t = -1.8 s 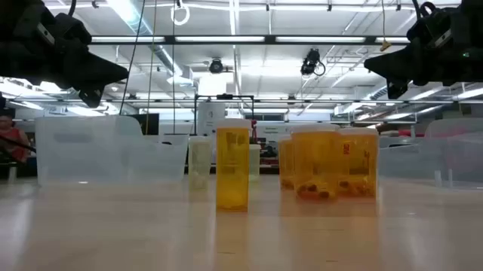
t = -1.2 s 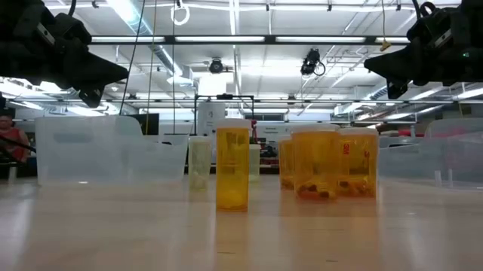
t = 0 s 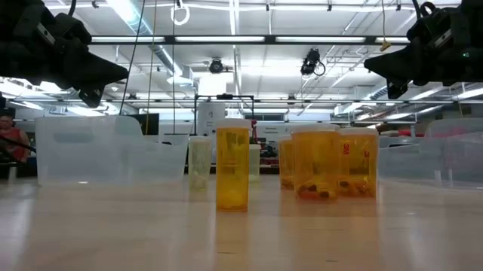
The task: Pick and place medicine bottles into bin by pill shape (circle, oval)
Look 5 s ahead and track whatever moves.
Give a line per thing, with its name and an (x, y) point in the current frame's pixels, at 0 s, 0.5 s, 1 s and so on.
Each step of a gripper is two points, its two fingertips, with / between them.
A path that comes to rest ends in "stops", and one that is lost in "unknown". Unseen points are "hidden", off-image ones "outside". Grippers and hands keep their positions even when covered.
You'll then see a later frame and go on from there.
robot's left gripper: (127, 77)/(126, 75) (127, 76)/(126, 75) (104, 83)/(103, 82) (103, 82)/(101, 81) (127, 61)/(126, 60) (134, 81)/(133, 80) (146, 79)/(145, 76) (183, 97)/(183, 94) (200, 119)/(200, 114) (214, 125)/(213, 116) (214, 150)/(208, 146)

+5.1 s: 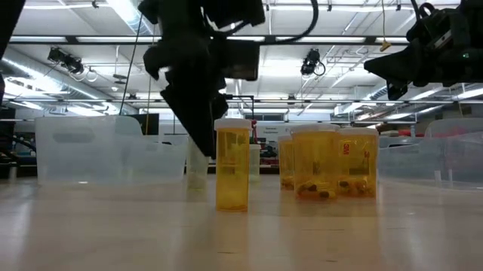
pale yellow pill bottle: (198, 163) (198, 163) (198, 163) (196, 156) (197, 120) (191, 99) (177, 99) (154, 139) (151, 150) (150, 156) (150, 156)
robot's left gripper: (213, 157)/(206, 154) (203, 170)/(195, 170) (201, 170)/(197, 170) (200, 164)/(195, 163) (202, 130)/(198, 129) (194, 105)/(191, 103) (179, 109)/(176, 108) (153, 140)/(150, 142) (140, 159)/(138, 162) stops

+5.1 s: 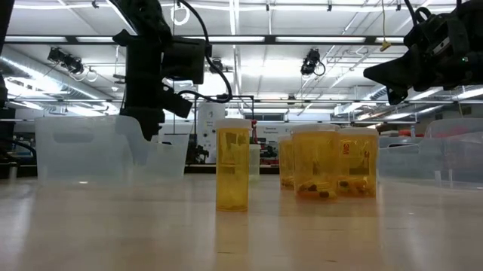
pale yellow pill bottle: (150, 157) (154, 157) (165, 157) stops
robot's left gripper: (138, 159)/(139, 163) (143, 156)/(143, 161) (159, 141)/(159, 145) (178, 130)/(178, 133) (183, 130)/(183, 132) (195, 129)/(194, 127) (240, 113)/(241, 111) (255, 122)/(257, 119) (274, 128)/(278, 127) (258, 157)/(260, 159) (256, 158)/(258, 160)

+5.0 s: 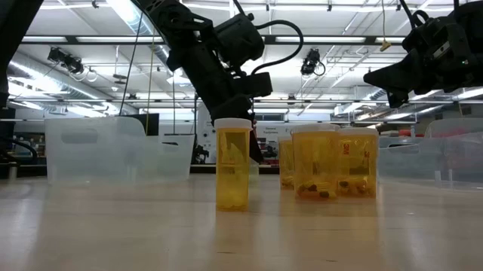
pale yellow pill bottle: (251, 163) hidden hidden hidden (166, 111) (146, 140) (129, 151) (122, 155) stops
robot's left gripper: (256, 158)/(258, 160) (247, 147)/(248, 147) (224, 108)/(223, 105) (196, 115)/(194, 114) (174, 109)/(173, 108) (152, 131)/(152, 131) (135, 149)/(131, 149) (130, 150)/(123, 149) (131, 149)/(121, 149) (139, 138)/(129, 137) (171, 117)/(169, 117)
robot's right gripper: (363, 79)/(363, 79) (363, 79)/(363, 79) (364, 81)/(364, 81) (364, 81)/(364, 81) (364, 87)/(364, 87) (364, 91)/(364, 91) stops

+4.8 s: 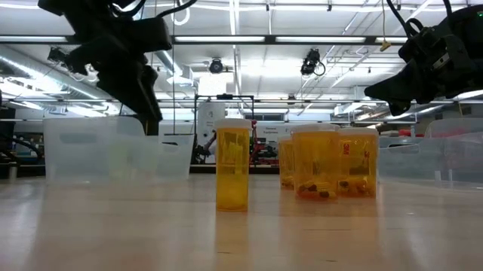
pale yellow pill bottle: hidden hidden hidden hidden hidden hidden hidden hidden hidden (171, 110) (154, 137)
robot's left gripper: (159, 120)/(153, 121) (186, 117)/(187, 117) (209, 129)/(213, 128) (224, 143)/(228, 143) (226, 145)/(230, 147) (235, 158)/(239, 160) (240, 156)/(244, 157) (239, 133)/(241, 132) (203, 109)/(203, 106) (178, 96)/(176, 94) (155, 137)/(153, 138)
robot's right gripper: (364, 92)/(364, 92) (364, 92)/(364, 92) (364, 93)/(364, 93) (365, 94)/(365, 94) (365, 96)/(365, 96) (365, 97)/(365, 97) (365, 97)/(365, 97) (365, 97)/(365, 97) (366, 100)/(366, 100) (366, 105)/(366, 105) (366, 106)/(366, 106)

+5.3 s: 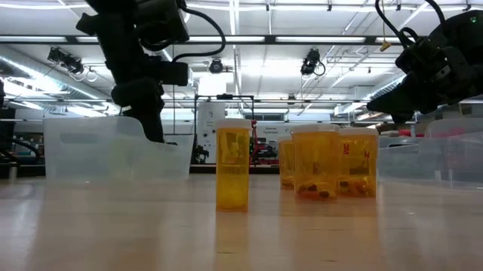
robot's left gripper: (160, 145)/(160, 147) (169, 143)/(171, 145) (164, 147)/(166, 148) (161, 141)/(162, 144) (167, 117)/(166, 117) (189, 105)/(186, 100) (184, 122)/(177, 114) (194, 136)/(184, 129) (209, 149)/(193, 141) (239, 149)/(224, 146) (243, 146)/(231, 146)

